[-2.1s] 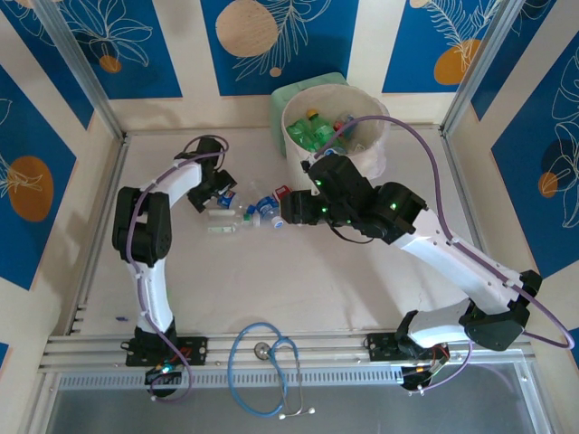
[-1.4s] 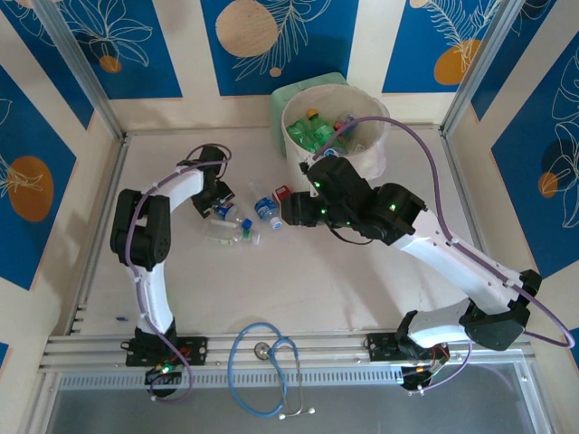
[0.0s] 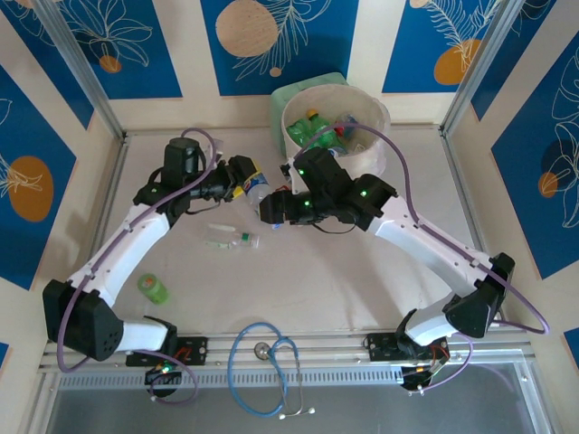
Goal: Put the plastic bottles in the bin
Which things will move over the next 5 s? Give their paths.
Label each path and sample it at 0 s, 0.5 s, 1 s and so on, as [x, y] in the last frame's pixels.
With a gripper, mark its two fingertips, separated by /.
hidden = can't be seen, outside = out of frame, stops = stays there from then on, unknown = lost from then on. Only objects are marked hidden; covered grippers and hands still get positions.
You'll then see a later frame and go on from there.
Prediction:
blue-label bottle with blue cap: [256, 187] [261, 190] [272, 172] [309, 129] [342, 97] [338, 118] [344, 133] [346, 135] stops
robot's left gripper: [249, 183]/[259, 171] [255, 183]/[264, 172] [245, 181]/[263, 163] [223, 177]/[247, 164] [222, 195]/[246, 183] [215, 205]/[240, 192] [207, 227]/[231, 209] [203, 249]/[226, 225] [207, 244]/[229, 220] [210, 240]/[229, 222] [212, 235]/[227, 223]
robot's right gripper: [263, 214]/[282, 213] [268, 214]/[277, 214] [272, 212]/[281, 212] [329, 140]/[338, 142] [341, 123]/[350, 125] [335, 125]/[356, 125] [341, 146]/[364, 146] [315, 191]/[336, 188] [300, 197]/[321, 194] [297, 201]/[315, 198] [295, 203]/[311, 202]

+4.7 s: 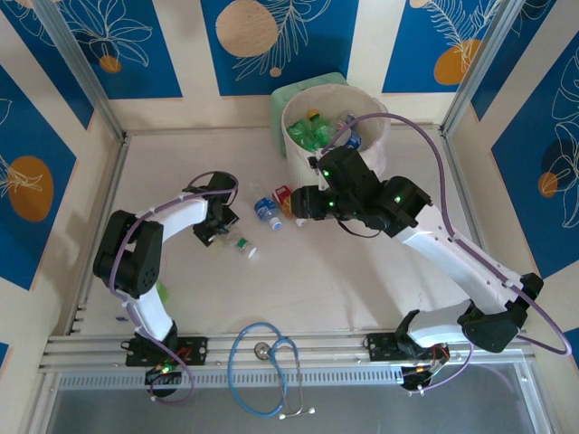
clear bottle with green neck band: [230, 236] [234, 223] [260, 184] [272, 180] [276, 179] [288, 170] [338, 121] [364, 93] [358, 111] [356, 128] [356, 128]
robot's left gripper: [211, 238]/[228, 224] [220, 221]/[234, 208] [254, 178]/[262, 165] [267, 168]/[272, 156] [274, 168]/[278, 156] [261, 165]/[274, 149] [238, 166]/[255, 150] [234, 181]/[256, 168] [232, 183]/[255, 171] [221, 196]/[248, 181] [237, 194]/[261, 177]
robot's right gripper: [296, 202]/[313, 199] [291, 210]/[306, 208] [272, 213]/[291, 213] [276, 207]/[299, 208] [278, 202]/[288, 203] [282, 201]/[293, 202] [330, 161]/[341, 164] [357, 120]/[370, 123] [358, 124]/[380, 126] [354, 131]/[378, 132] [325, 183]/[348, 181]

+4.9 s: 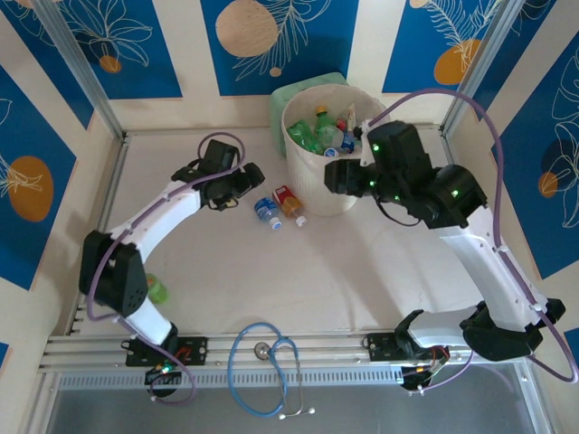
blue-label bottle with white cap: [263, 204] [263, 204] [262, 207] [257, 210] [252, 203] [257, 193] [259, 190] [262, 188] [269, 184] [323, 142] [345, 103]
robot's left gripper: [234, 198]/[258, 180] [240, 195]/[265, 180] [243, 202]/[266, 190] [245, 207]/[260, 200] [244, 198]/[258, 188] [252, 187]/[261, 174] [258, 181]/[264, 167] [265, 179]/[271, 165] [256, 180]/[271, 157] [217, 164]/[238, 146] [219, 183]/[240, 167]
robot's right gripper: [332, 171]/[355, 170] [311, 200]/[333, 199] [297, 209]/[319, 206] [296, 211]/[315, 209] [287, 214]/[309, 210] [266, 220]/[290, 216] [266, 216]/[285, 215] [266, 214]/[278, 214] [270, 213]/[280, 212] [314, 179]/[324, 179] [351, 124]/[361, 125]

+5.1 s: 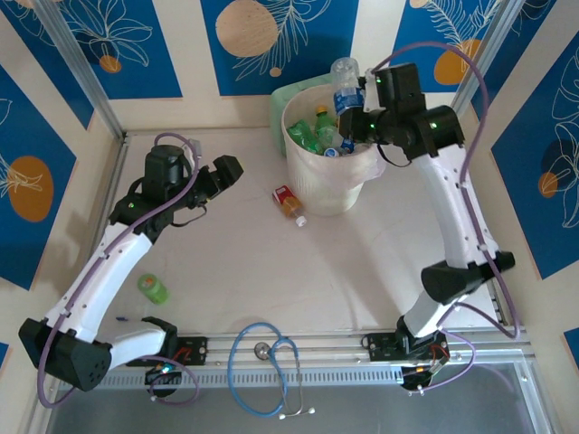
blue-label bottle with white cap: [347, 96] [346, 107] [336, 113] stops
amber bottle with red label: [289, 204] [289, 204] [289, 204] [289, 204] [289, 204] [286, 207] [281, 212] [277, 217] stops
robot's left gripper: [219, 184]/[240, 168] [221, 189]/[241, 173] [221, 195]/[241, 178] [244, 204]/[263, 186] [265, 200]/[283, 182] [269, 210]/[288, 194] [253, 219]/[273, 207] [253, 219]/[279, 204] [255, 219]/[276, 207] stops
robot's right gripper: [346, 125]/[356, 125] [343, 123]/[367, 124] [350, 116]/[373, 117] [323, 158]/[345, 156] [333, 209]/[353, 209] [328, 212]/[348, 212] [329, 215]/[350, 215] [326, 214]/[347, 213] stops

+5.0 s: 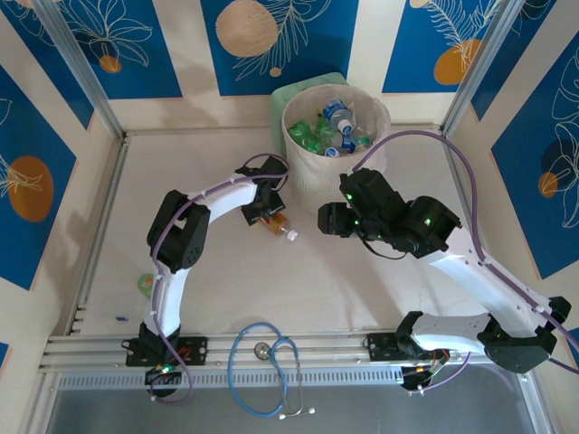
amber bottle with red label: [274, 221] [272, 207] [270, 194] [277, 187] [278, 183] [278, 182] [298, 149] [324, 102] [319, 112] [316, 116] [314, 118]
robot's left gripper: [257, 220]/[275, 211] [260, 215]/[277, 206] [255, 189]/[269, 178] [271, 179]/[282, 167] [272, 174]/[283, 162] [273, 175]/[283, 163] [264, 157]/[281, 139] [215, 170]/[238, 154] [209, 184]/[235, 170] [207, 187]/[234, 174] [208, 193]/[234, 180]
robot's right gripper: [325, 216]/[343, 216] [323, 216]/[342, 216] [315, 208]/[332, 210] [294, 207]/[311, 210] [288, 205]/[301, 206] [287, 205]/[298, 207] [292, 196]/[299, 196] [339, 113]/[347, 113] [323, 129]/[338, 130] [326, 118]/[339, 119] [308, 110]/[315, 111]

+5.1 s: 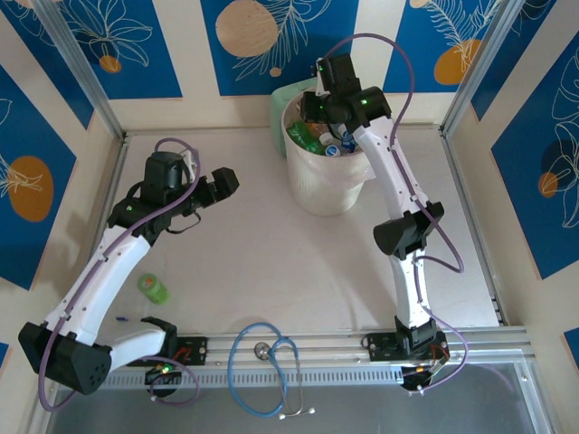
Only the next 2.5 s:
robot's left gripper: [208, 193]/[234, 180] [206, 194]/[233, 181] [169, 181]/[204, 172] [156, 208]/[190, 206] [163, 208]/[195, 207] [167, 207]/[198, 206]
robot's right gripper: [308, 109]/[314, 109] [307, 104]/[319, 105] [356, 146]/[396, 146] [410, 233]/[446, 247] [393, 219]/[425, 229] [374, 205]/[404, 208]

